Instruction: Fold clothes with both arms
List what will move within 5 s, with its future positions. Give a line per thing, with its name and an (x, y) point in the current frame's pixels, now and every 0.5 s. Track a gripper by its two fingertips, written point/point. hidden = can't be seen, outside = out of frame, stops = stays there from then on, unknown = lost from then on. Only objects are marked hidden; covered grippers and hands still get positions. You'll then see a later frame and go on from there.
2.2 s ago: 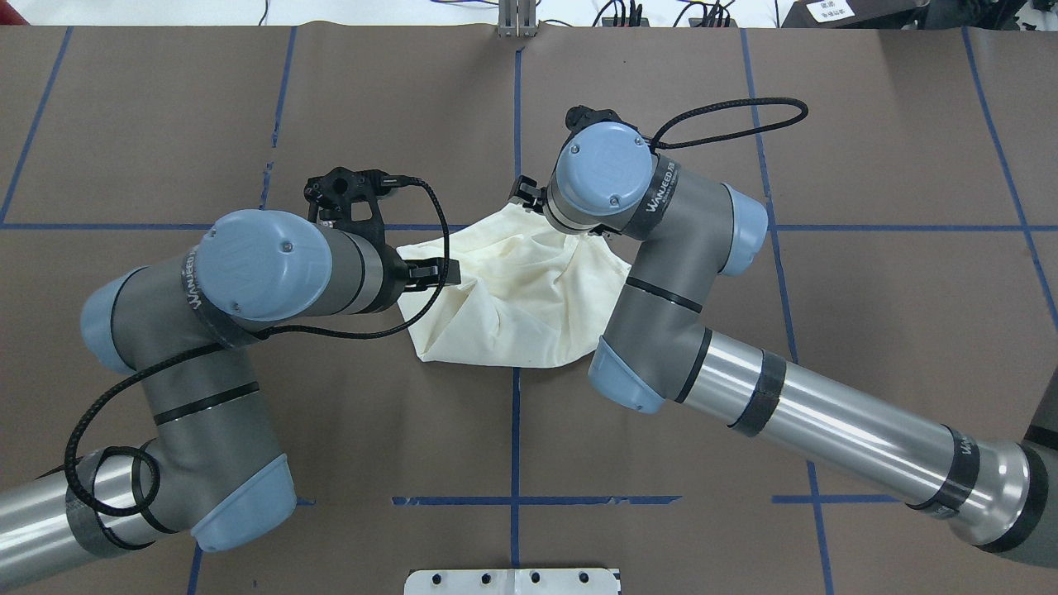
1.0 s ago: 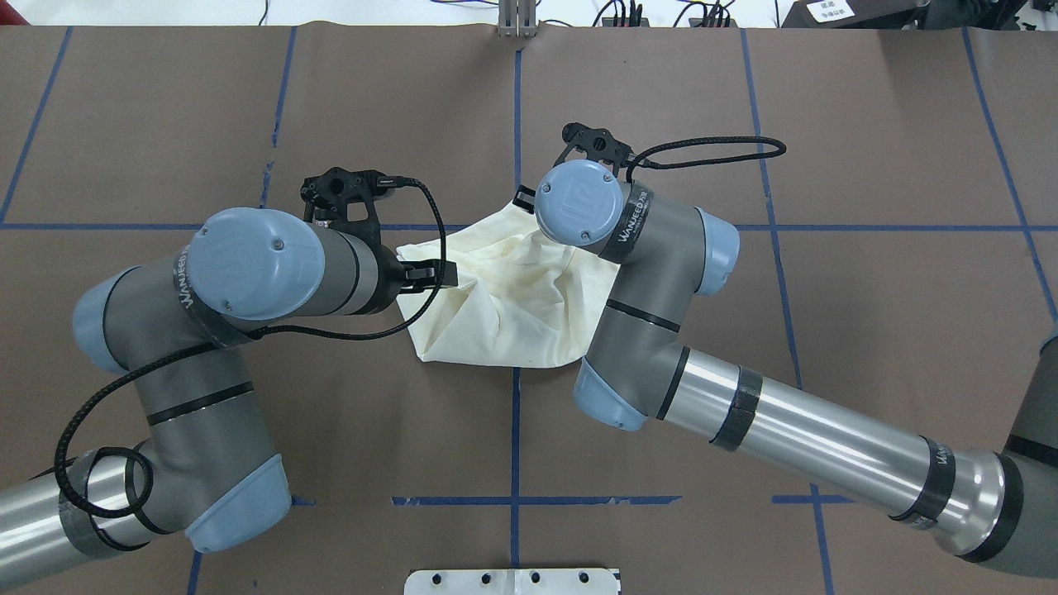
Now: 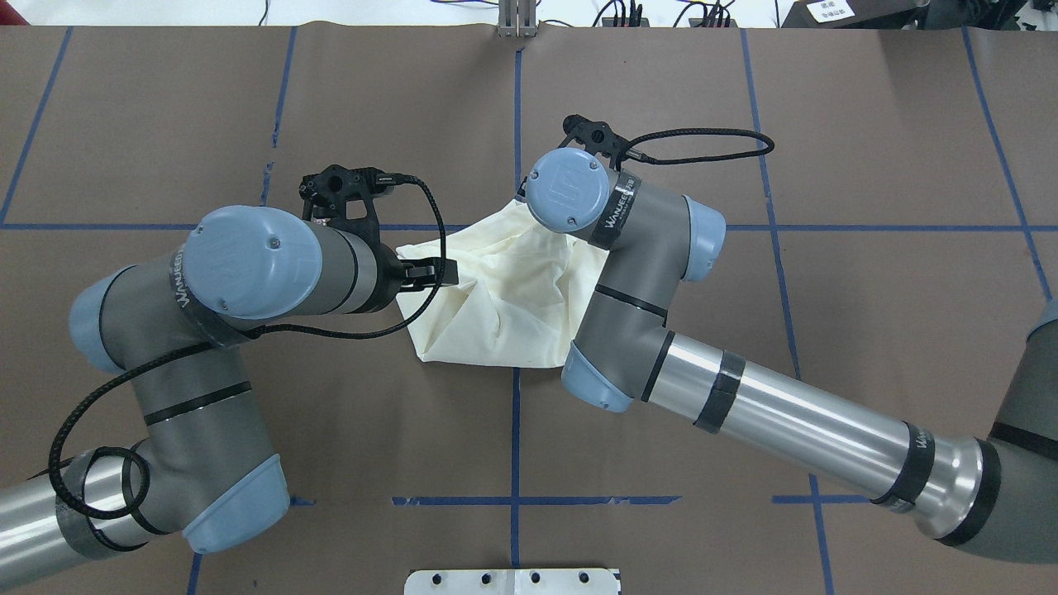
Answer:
robot's left gripper: (376, 284)/(443, 278) (376, 284)/(443, 278) (376, 287)/(443, 281) (398, 290)/(461, 280) (430, 291)/(475, 275) (446, 291)/(487, 275) (459, 292)/(490, 279) (470, 290)/(488, 282) (475, 287)/(480, 285) (465, 297)/(465, 296) (463, 373)/(463, 373)
robot's right gripper: (562, 210)/(562, 210) (569, 198)/(570, 198) (571, 191)/(577, 195) (530, 140)/(575, 158) (567, 116)/(627, 134) (587, 117)/(648, 134) (590, 119)/(651, 135) (592, 122)/(652, 138) stops

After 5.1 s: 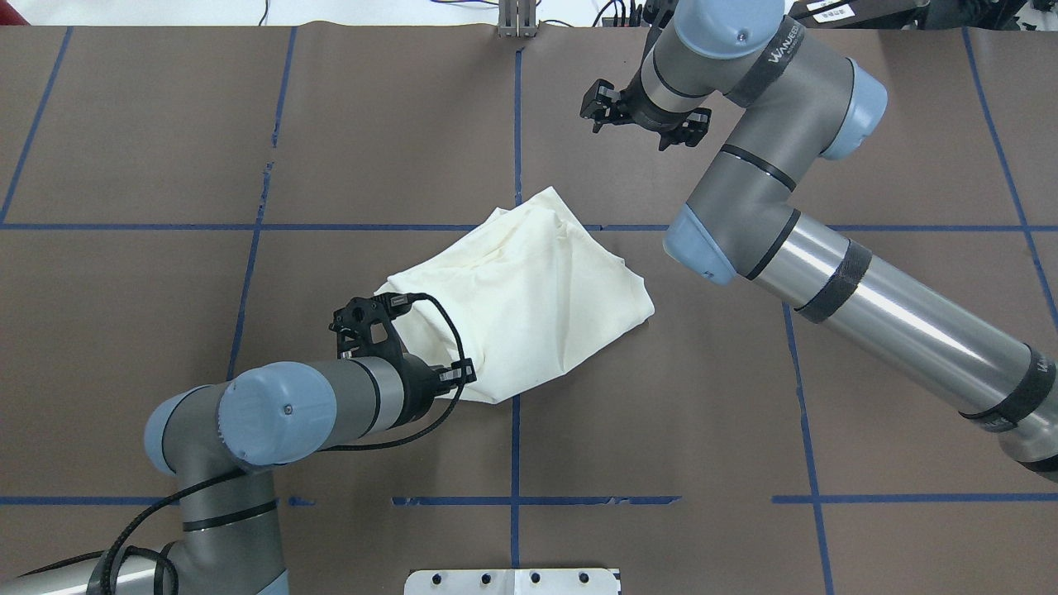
cream folded garment: (519, 299) (515, 309) (511, 318) stops
robot's left gripper: (462, 380)/(462, 380) (444, 407)/(446, 406) (431, 414)/(480, 403) (459, 398)/(518, 376) (463, 387)/(519, 364) (448, 391)/(503, 369) (448, 387)/(504, 366) (383, 328)/(449, 324) (194, 225)/(266, 247) outside outside
robot's right gripper: (598, 127)/(658, 143) (598, 126)/(658, 142) (598, 126)/(658, 142) (598, 126)/(658, 142) (598, 126)/(658, 142) (600, 127)/(660, 143) (604, 131)/(664, 146) (642, 141)/(702, 150) (829, 132)/(892, 123) outside outside

